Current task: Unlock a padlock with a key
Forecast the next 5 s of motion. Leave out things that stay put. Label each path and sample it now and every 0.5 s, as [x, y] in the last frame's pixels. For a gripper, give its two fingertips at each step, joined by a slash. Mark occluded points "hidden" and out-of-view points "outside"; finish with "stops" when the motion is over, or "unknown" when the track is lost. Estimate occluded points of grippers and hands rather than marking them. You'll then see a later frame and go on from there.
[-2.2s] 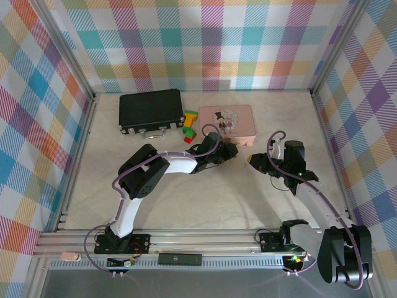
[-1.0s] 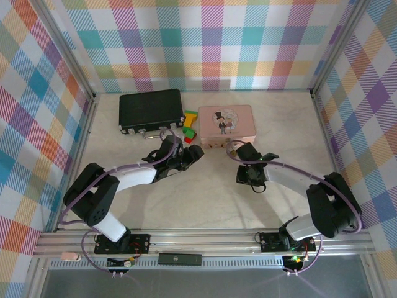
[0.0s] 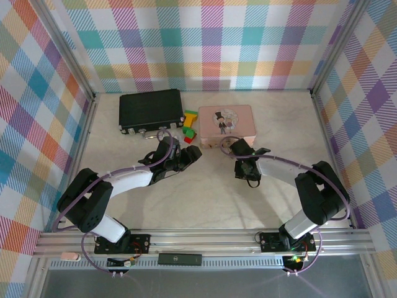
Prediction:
small key: hidden hidden hidden [214, 162] [214, 159] [214, 157] [215, 155] stops
robot's left gripper: [193, 157]/[201, 152] [190, 157]/[199, 151] [191, 158]/[199, 152] [205, 150]/[209, 144] [207, 149]/[211, 147] [208, 150]/[214, 149] [214, 146]/[215, 146] [215, 146]/[215, 146] [216, 145]/[216, 145] stops
robot's right gripper: [241, 172]/[249, 173] [240, 171]/[241, 171] [234, 162]/[235, 162] [217, 160]/[217, 160] [216, 155]/[216, 155] [216, 153]/[216, 153] [217, 152]/[217, 152] [220, 151]/[227, 150] [217, 157]/[220, 156] [216, 155]/[218, 154] [217, 155]/[217, 155]

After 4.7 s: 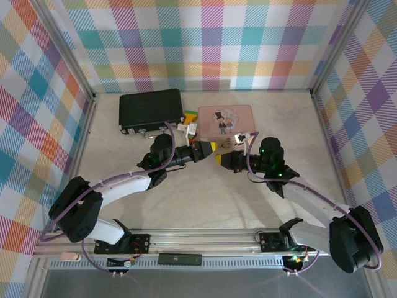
small key: [216, 153] [218, 154] [216, 155] hidden hidden hidden [225, 148] [218, 148] [215, 146] stops
robot's left gripper: [217, 143]/[217, 143] [210, 143]/[216, 142] [206, 148]/[211, 142] [209, 148]/[213, 143] [213, 149]/[214, 146] [214, 146]/[214, 146] [211, 139]/[211, 139] [211, 136]/[211, 136] stops
robot's right gripper: [216, 155]/[217, 155] [219, 156]/[219, 156] [217, 155]/[217, 155] [217, 154]/[218, 154] [216, 153]/[216, 153] [217, 153]/[217, 153] [227, 148]/[237, 144] [220, 149]/[224, 150] [217, 145]/[219, 144] [215, 147]/[216, 147] [215, 146]/[216, 145]

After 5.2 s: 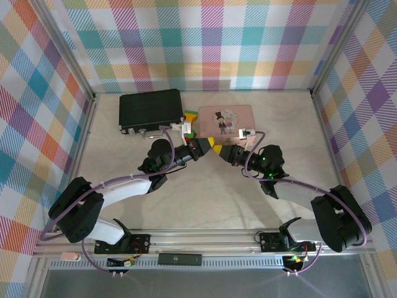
brass padlock: hidden hidden [233, 153] [233, 153] hidden hidden hidden hidden [236, 147] stops
small key: [213, 145] [226, 152] [240, 159] [256, 164] [262, 163] [259, 163] [255, 166] [250, 167] [244, 161] [241, 155] [241, 154]
robot's left gripper: [213, 136]/[213, 136] [211, 136]/[214, 137] [195, 140]/[206, 139] [213, 155]/[228, 155] [225, 152]/[240, 152] [230, 152]/[236, 151] [235, 154]/[236, 154] [236, 153]/[237, 152] [239, 147]/[240, 146] stops
robot's right gripper: [215, 146]/[215, 145] [214, 145]/[215, 145] [234, 151]/[234, 151] [263, 165]/[263, 165] [266, 162]/[266, 162] [264, 163]/[264, 163] [260, 165]/[260, 165] [254, 170]/[254, 170] [248, 165]/[248, 165] [245, 155]/[245, 155] [245, 154]/[245, 154]

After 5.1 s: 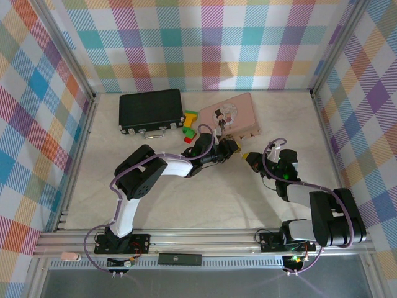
small key: [241, 153] [241, 154] [241, 154] [241, 153] [241, 152] [240, 150] [240, 148] [240, 147] stops
robot's right gripper: [245, 154]/[245, 154] [246, 154]/[246, 154] [246, 155]/[246, 155] [245, 153]/[245, 153] [244, 152]/[244, 152] [244, 151]/[244, 151] [243, 149]/[243, 149] [244, 148]/[244, 148] [246, 146]/[246, 146] stops

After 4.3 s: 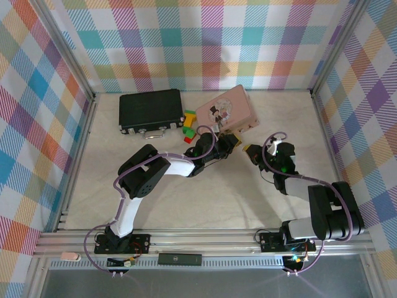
robot's right gripper: [245, 146]/[245, 146] [246, 145]/[246, 145] [246, 145]/[246, 145] [244, 144]/[244, 144] [245, 144]/[245, 144] [243, 141]/[244, 142] [247, 145]/[250, 149] [246, 144]/[249, 148] [246, 141]/[246, 142] [246, 137]/[247, 142] [248, 146]/[249, 152]

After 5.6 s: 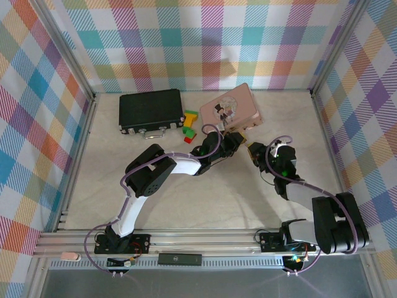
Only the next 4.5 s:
robot's right gripper: [249, 143]/[250, 147] [247, 144]/[248, 147] [248, 142]/[248, 145] [247, 140]/[248, 142] [248, 140]/[248, 140] [247, 138]/[247, 138] [248, 137]/[248, 137] [250, 142]/[250, 143] [249, 142]/[250, 148] [253, 144]/[256, 150]

